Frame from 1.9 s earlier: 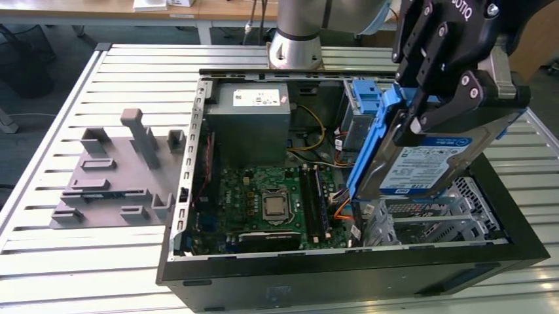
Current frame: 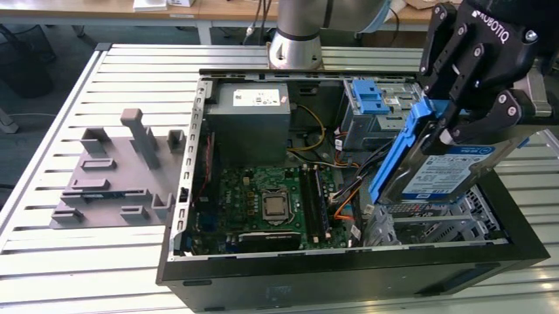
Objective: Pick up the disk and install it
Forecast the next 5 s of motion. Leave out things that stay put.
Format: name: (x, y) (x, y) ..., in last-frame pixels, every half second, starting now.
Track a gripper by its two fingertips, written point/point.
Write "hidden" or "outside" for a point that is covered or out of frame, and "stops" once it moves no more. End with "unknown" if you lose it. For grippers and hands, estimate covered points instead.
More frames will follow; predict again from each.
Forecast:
hard disk in blue caddy: (448, 154) (449, 155) (450, 157) (455, 160) (459, 162) (463, 163) (466, 165) stops
gripper: (421, 127)/(431, 149) (422, 128)/(431, 149) (423, 131)/(432, 153) (430, 134)/(439, 156) (437, 137)/(447, 158) (441, 139)/(452, 160) (445, 140)/(455, 161) (445, 142)/(455, 163) stops

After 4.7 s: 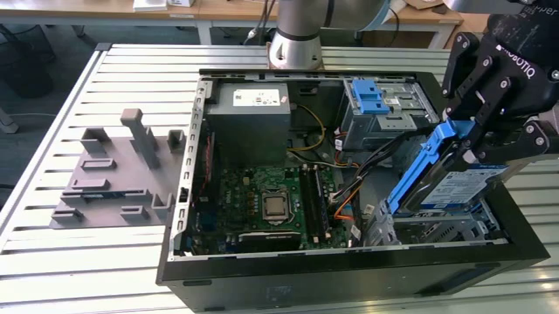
hard disk in blue caddy: (465, 167) (464, 169) (462, 170) (461, 171) (459, 173) (458, 174) (457, 175) (457, 175) (456, 176) stops
gripper: (443, 144)/(453, 165) (442, 145)/(452, 166) (441, 147)/(451, 168) (439, 149)/(449, 170) (437, 152)/(447, 173) (435, 154)/(445, 175) (435, 155)/(444, 176) (434, 156)/(444, 176) (433, 157)/(443, 178) stops

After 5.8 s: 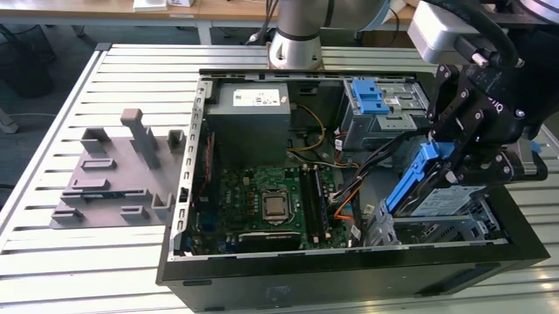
hard disk in blue caddy: (451, 181) (449, 184) (446, 188) (444, 190) (441, 193) (438, 196) (435, 199) (433, 202) (431, 204) (428, 206) (426, 208)
gripper: (429, 162)/(438, 183) (427, 166)/(436, 186) (424, 170)/(432, 190) (421, 174)/(429, 194) (419, 177)/(426, 197) (416, 181)/(424, 200) (414, 184)/(421, 204) (412, 188)/(419, 207) (409, 191)/(416, 210) (408, 194)/(414, 213) (406, 196)/(413, 215)

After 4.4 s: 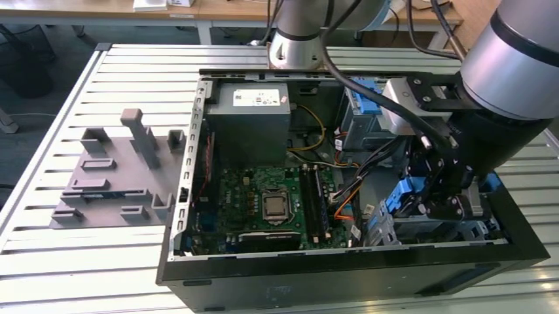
hard disk in blue caddy: (429, 206) (426, 208) (425, 208) (424, 210) (418, 217) stops
gripper: (408, 193)/(415, 212) (406, 196)/(413, 215) (406, 197)/(412, 216) (406, 197)/(412, 216) (405, 194)/(413, 218) (405, 196)/(413, 217) (407, 202)/(410, 210) (409, 206)/(409, 206) stops

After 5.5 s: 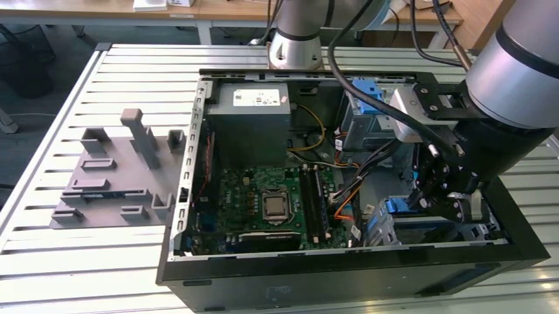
gripper: (416, 206)/(416, 206) (417, 205)/(417, 206) (419, 202)/(419, 203) (421, 199)/(422, 200) (421, 199)/(421, 200) (421, 199)/(421, 200) (422, 199)/(422, 200) (426, 198)/(426, 198) (430, 195)/(431, 196) (434, 192)/(434, 192) (435, 190)/(435, 191)

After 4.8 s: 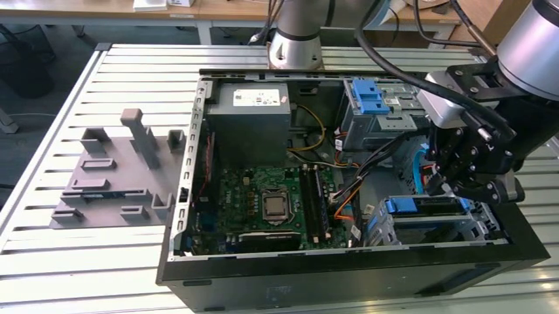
gripper: (435, 191)/(435, 191) (436, 189)/(436, 189) (437, 186)/(438, 186) (438, 184)/(438, 184) (445, 177)/(446, 177) (446, 175)/(446, 175) (446, 174)/(447, 175) (446, 174)/(446, 175) (444, 172)/(447, 177) stops

